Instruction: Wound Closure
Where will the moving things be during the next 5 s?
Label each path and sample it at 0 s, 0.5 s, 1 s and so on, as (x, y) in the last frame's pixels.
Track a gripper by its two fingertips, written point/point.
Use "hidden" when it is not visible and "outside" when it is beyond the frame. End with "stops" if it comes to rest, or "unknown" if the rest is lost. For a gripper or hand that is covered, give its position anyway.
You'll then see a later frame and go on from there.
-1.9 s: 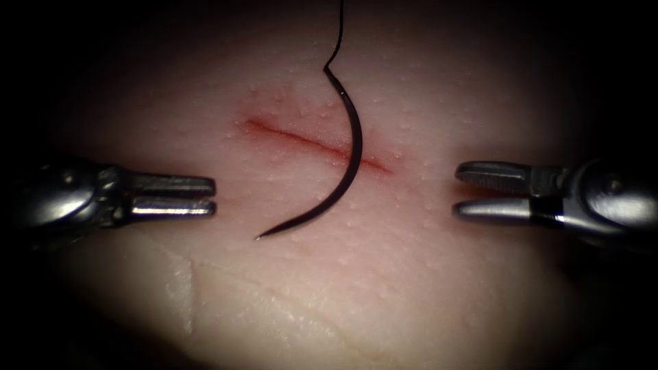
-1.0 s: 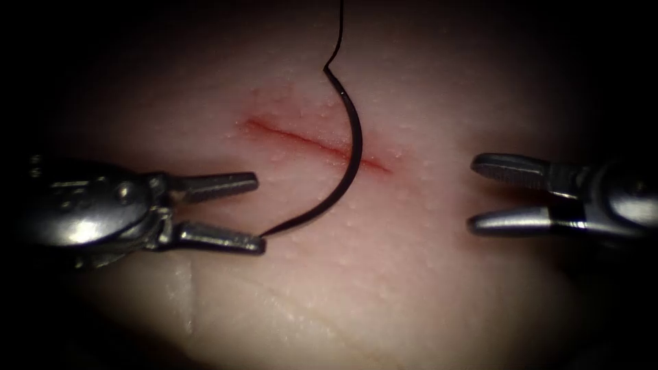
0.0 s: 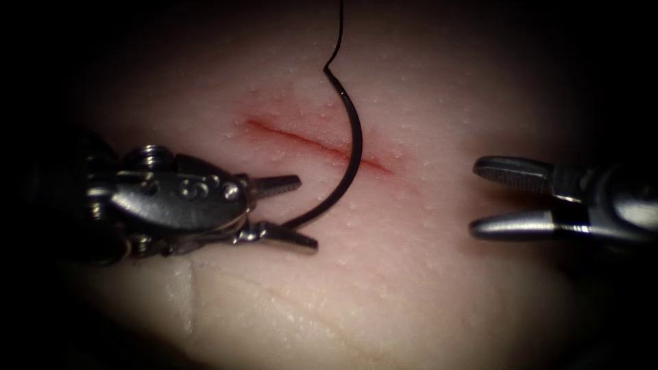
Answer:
curved suture needle with thread: (335, 170) (356, 153) (366, 146) (345, 131) (325, 115) (325, 112) (325, 115) (328, 123) (336, 128) (354, 143) (372, 158)
left gripper: (300, 182)/(317, 246) (318, 213)/(325, 246) (304, 201)/(308, 225) (280, 181)/(286, 207) (256, 160)/(263, 189) (252, 154)/(259, 184) (248, 163)/(255, 193) (248, 174)/(256, 206) (257, 177)/(265, 208) (257, 149)/(268, 231) (258, 121)/(270, 255)
right gripper: (474, 166)/(470, 228) (466, 170)/(461, 234) (465, 168)/(460, 227) (462, 113)/(452, 174) (460, 58)/(445, 120) (419, 20)/(408, 73) (390, 26)/(376, 78) (364, 60)/(349, 115) (330, 74)/(317, 129) (348, 91)/(341, 137) (366, 109)/(365, 145)

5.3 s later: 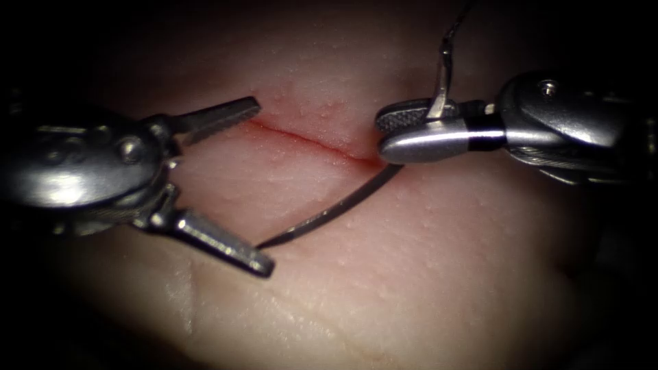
curved suture needle with thread: (382, 166) (363, 172) (352, 180) (336, 192) (331, 193) (317, 198) (329, 166) (333, 125) (329, 117) (333, 118) (339, 123)
left gripper: (258, 105)/(271, 269) (313, 119)/(306, 250) (325, 145)/(314, 244) (330, 170)/(316, 246) (329, 208)/(323, 236) (331, 201)/(326, 228) (346, 167)/(345, 192) (351, 122)/(359, 144) (346, 107)/(357, 126) (349, 109)/(360, 127) (356, 114)/(367, 133)
right gripper: (376, 119)/(379, 150) (361, 120)/(367, 155) (352, 129)/(359, 167) (336, 143)/(344, 182) (336, 136)/(346, 190) (345, 108)/(363, 222) (372, 71)/(363, 167) (392, 32)/(356, 110) (379, 2)/(329, 80) (359, 3)/(308, 85) (345, 5)/(289, 80)

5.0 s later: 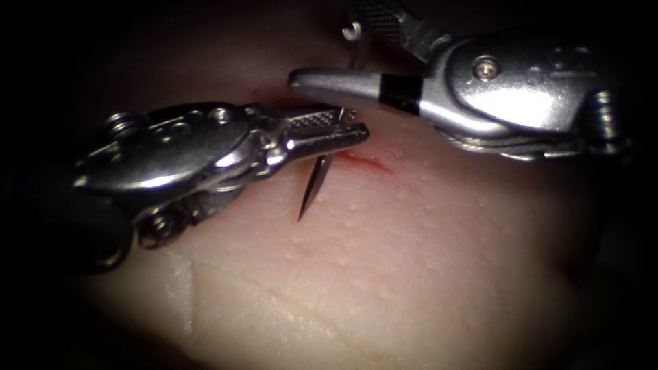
curved suture needle with thread: (339, 123) (340, 119) (347, 77) (354, 34) (344, 26) (336, 21) (328, 32) (322, 46) (316, 61) (312, 76) (309, 84)
left gripper: (356, 114)/(367, 133) (362, 107)/(374, 129) (323, 139)/(332, 162) (283, 170)/(290, 194) (293, 141)/(296, 152) (282, 154)/(284, 164) (279, 164)/(281, 173) (278, 169)/(280, 179) (277, 175)/(280, 185) (276, 181)/(278, 192) (271, 185)/(274, 196)
right gripper: (345, 5)/(289, 80) (314, 20)/(295, 57) (329, 11)/(313, 31) (344, 2)/(331, 5) (330, 0)/(321, 0) (317, 0)/(309, 0) (308, 2)/(299, 7) (300, 4)/(292, 15) (292, 7)/(284, 23) (294, 15)/(283, 35) (295, 23)/(285, 38)

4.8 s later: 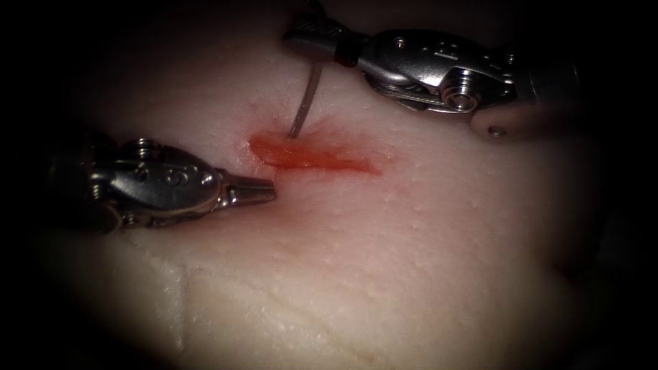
curved suture needle with thread: (309, 82) (309, 87) (307, 88) (304, 89) (296, 94) (289, 102) (287, 110) (291, 110) (291, 110) (288, 115) (281, 138)
left gripper: (272, 185)/(276, 195) (268, 186)/(271, 197) (263, 188)/(266, 199) (258, 190)/(260, 201) (252, 189)/(254, 201) (254, 190)/(256, 201) (253, 188)/(255, 200) (255, 189)/(257, 201) (252, 191)/(255, 203) stops
right gripper: (295, 22)/(284, 38) (296, 25)/(286, 39) (294, 25)/(285, 38) (292, 26)/(285, 37) (279, 46)/(269, 56) (269, 62)/(259, 74) (269, 64)/(253, 85) (288, 32)/(271, 55) (283, 40)/(272, 55) (276, 59)/(268, 65) (273, 72)/(262, 89)

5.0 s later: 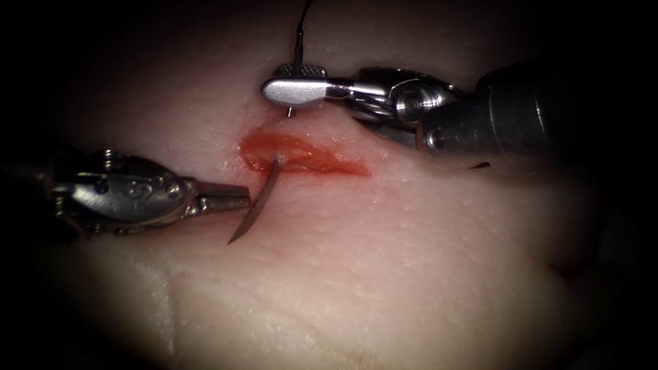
curved suture needle with thread: (281, 138) (288, 135) (290, 138) (290, 136) (287, 150) (270, 166) (233, 189) (229, 139) (252, 39) (286, 52) (303, 100)
left gripper: (248, 191)/(250, 203) (252, 169)/(254, 208) (264, 162)/(269, 224) (288, 183)/(289, 218) (286, 188)/(287, 218) (259, 178)/(255, 211) (216, 207)/(208, 246) (217, 156)/(211, 199) (261, 51)/(266, 92) (308, 79)/(316, 119) (333, 149)/(341, 184)
right gripper: (273, 72)/(262, 89) (327, 67)/(321, 90) (317, 75)/(311, 101) (307, 82)/(296, 112) (305, 87)/(294, 116) (300, 92)/(290, 121) (340, 102)/(334, 134) (352, 106)/(347, 139) (365, 111)/(362, 146) (374, 105)/(372, 138) (382, 88)/(377, 113)

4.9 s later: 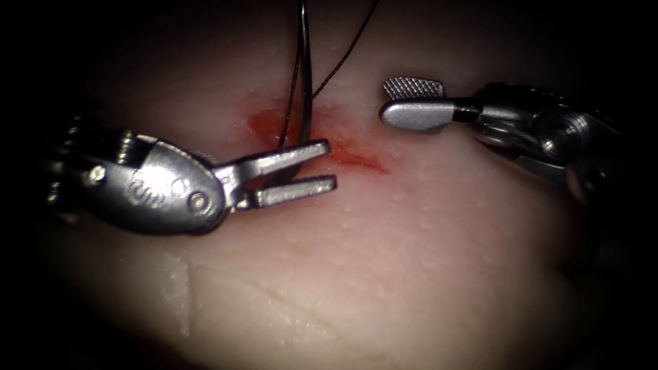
curved suture needle with thread: (300, 98) (315, 108) (322, 114) (331, 116) (340, 111) (349, 106) (352, 101) (350, 105) (349, 100) (345, 95) (346, 82)
left gripper: (328, 146)/(336, 182) (355, 161)/(360, 194) (361, 175)/(365, 208) (353, 177)/(360, 225) (325, 158)/(338, 247) (296, 140)/(317, 270) (268, 146)/(275, 205) (289, 130)/(290, 150) (289, 121)/(287, 131) (297, 129)/(294, 139) (296, 140)/(291, 148)
right gripper: (385, 87)/(380, 114) (371, 92)/(365, 109) (344, 89)/(338, 100) (329, 84)/(323, 91) (330, 75)/(325, 82) (332, 66)/(328, 72) (333, 56)/(328, 62) (333, 47)/(328, 57) (336, 30)/(330, 43) (336, 22)/(328, 37) (336, 14)/(329, 28)

